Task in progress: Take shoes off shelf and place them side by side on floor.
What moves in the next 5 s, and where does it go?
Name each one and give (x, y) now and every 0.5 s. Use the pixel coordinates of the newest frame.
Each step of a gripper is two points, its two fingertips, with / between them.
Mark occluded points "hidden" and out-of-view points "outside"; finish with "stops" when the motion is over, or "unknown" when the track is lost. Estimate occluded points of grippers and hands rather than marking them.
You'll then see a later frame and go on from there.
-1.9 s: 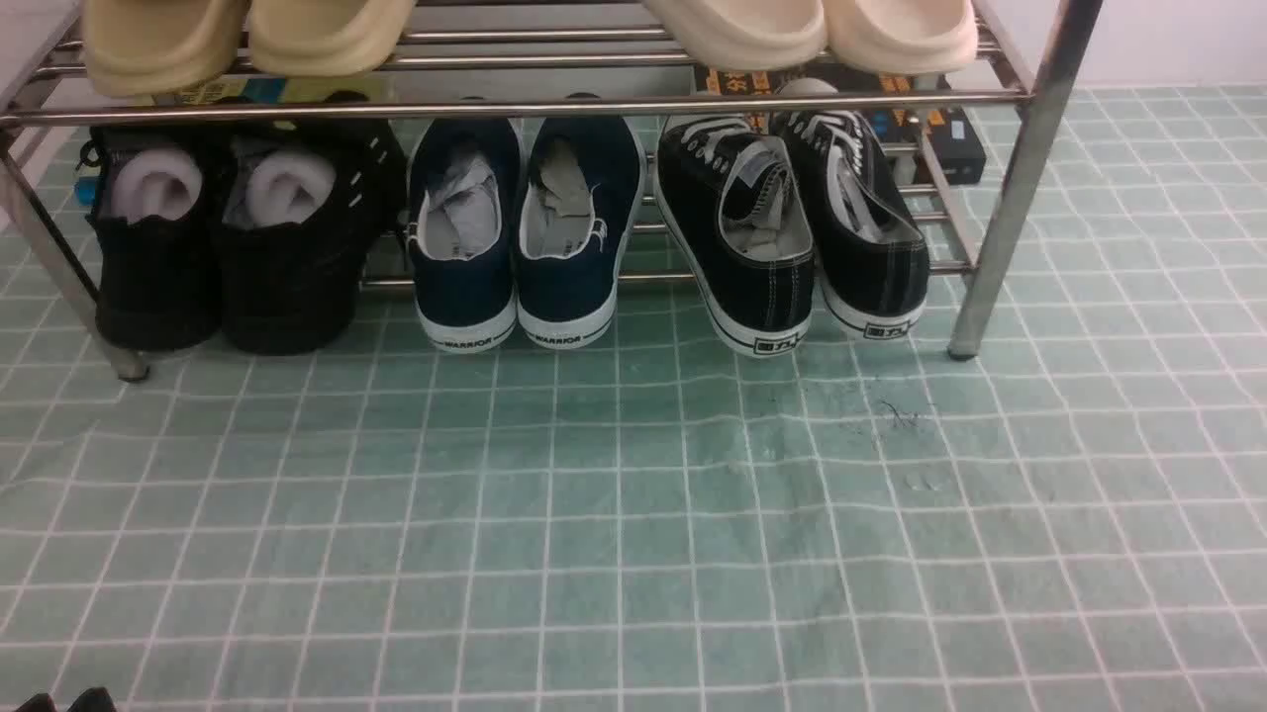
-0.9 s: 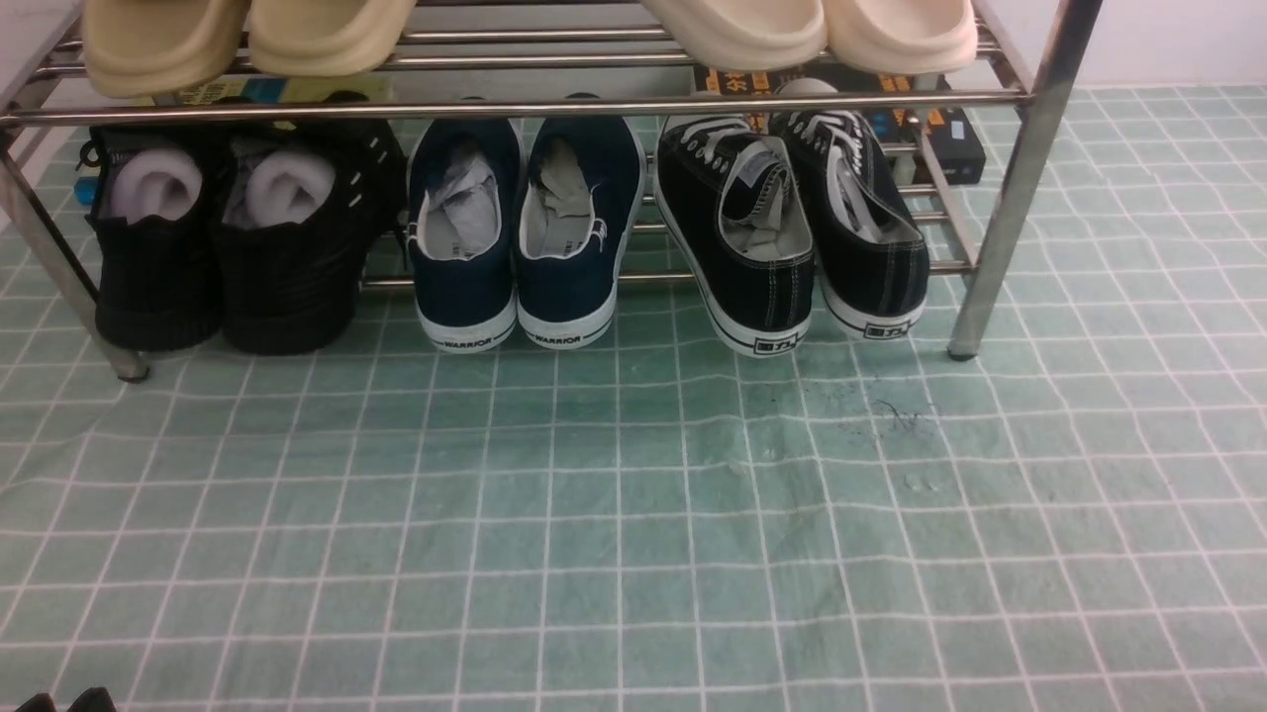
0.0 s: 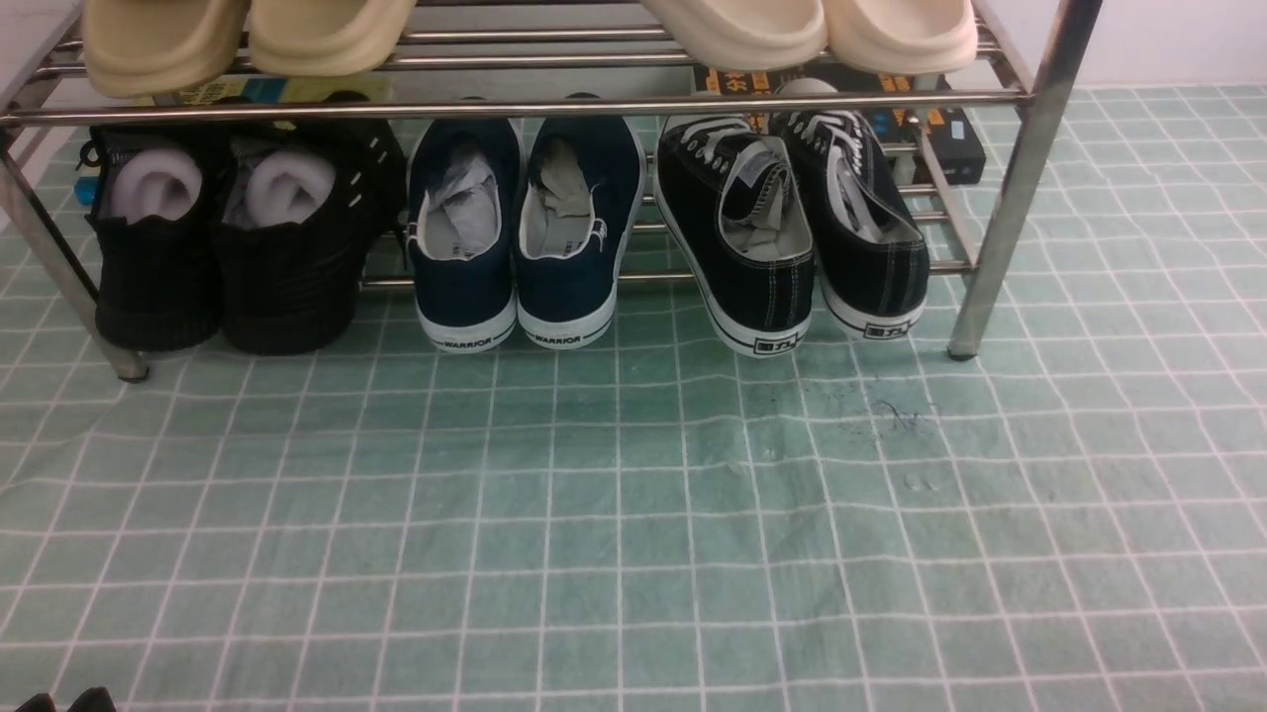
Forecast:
black canvas sneaker with white laces: (734, 223) (734, 223) (734, 223) (734, 223) (734, 223) (734, 223) (734, 223) (737, 223) (744, 221) (740, 204) (709, 214)
robot's right gripper: outside outside outside outside outside (1093, 492)/(1095, 493) (830, 331)/(836, 330) (694, 257)/(743, 235) (708, 275)/(726, 265) (717, 226)/(719, 224) (675, 199)/(678, 197)

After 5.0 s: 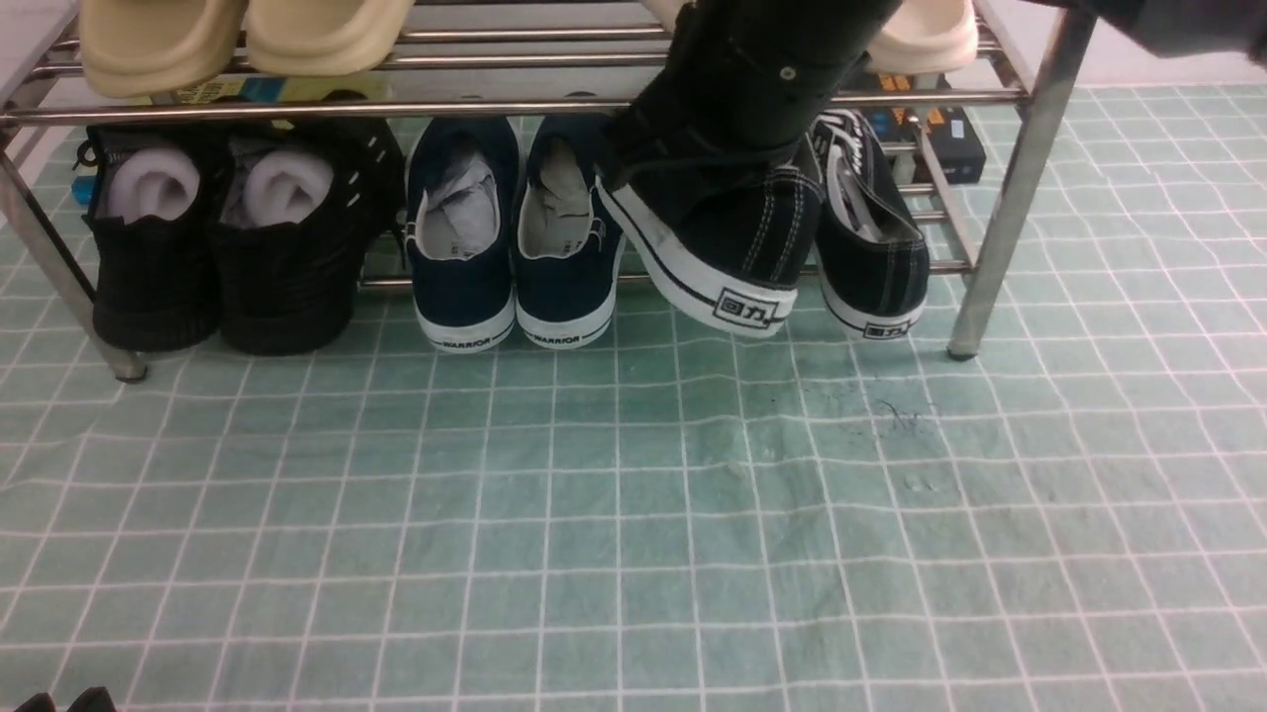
black canvas sneaker with white laces: (709, 214) (784, 426) (792, 475) (790, 498) (742, 514) (721, 526) stops
black canvas sneaker with white laces: (849, 210) (849, 210) (849, 210) (849, 210) (849, 210) (849, 210) (849, 210) (849, 210) (849, 210) (849, 210) (930, 249)
robot's right gripper: (675, 199)/(678, 197) (762, 430)/(766, 427) (854, 578)/(859, 574) (744, 536)/(750, 534) (691, 554)/(698, 552) (652, 550)/(698, 533) (821, 343)/(821, 343) (837, 240)/(859, 233) (781, 216)/(834, 199) (812, 244)/(859, 229) (903, 246)/(905, 246)

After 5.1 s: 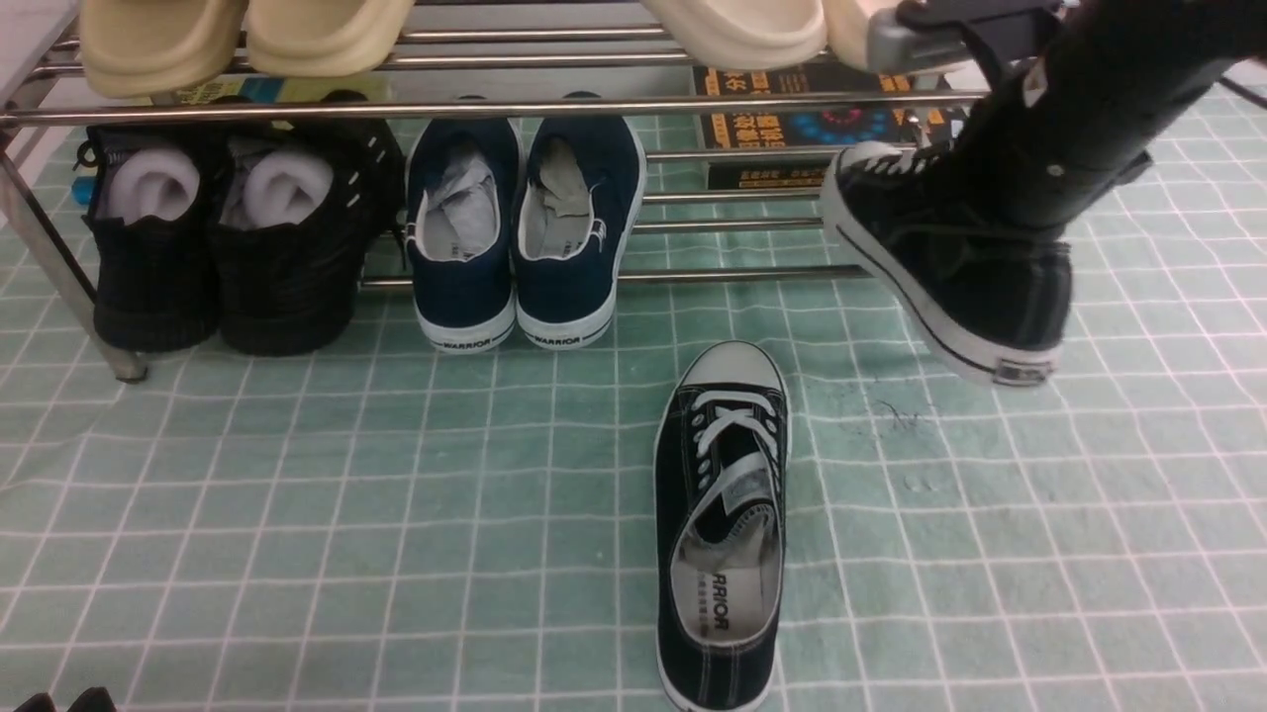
black canvas sneaker with white laces: (950, 259) (1018, 385) (927, 426) (904, 443) (859, 475) stops
robot's right gripper: (938, 259)/(940, 259) (1007, 423)/(1010, 422) (906, 421)/(909, 419) (876, 470)/(881, 469) (809, 494)/(829, 493) (817, 391)/(855, 379) (1160, 274)/(1164, 272) (1226, 547)/(1229, 544) (1207, 574)/(1211, 571) (1233, 588)/(1238, 584) outside

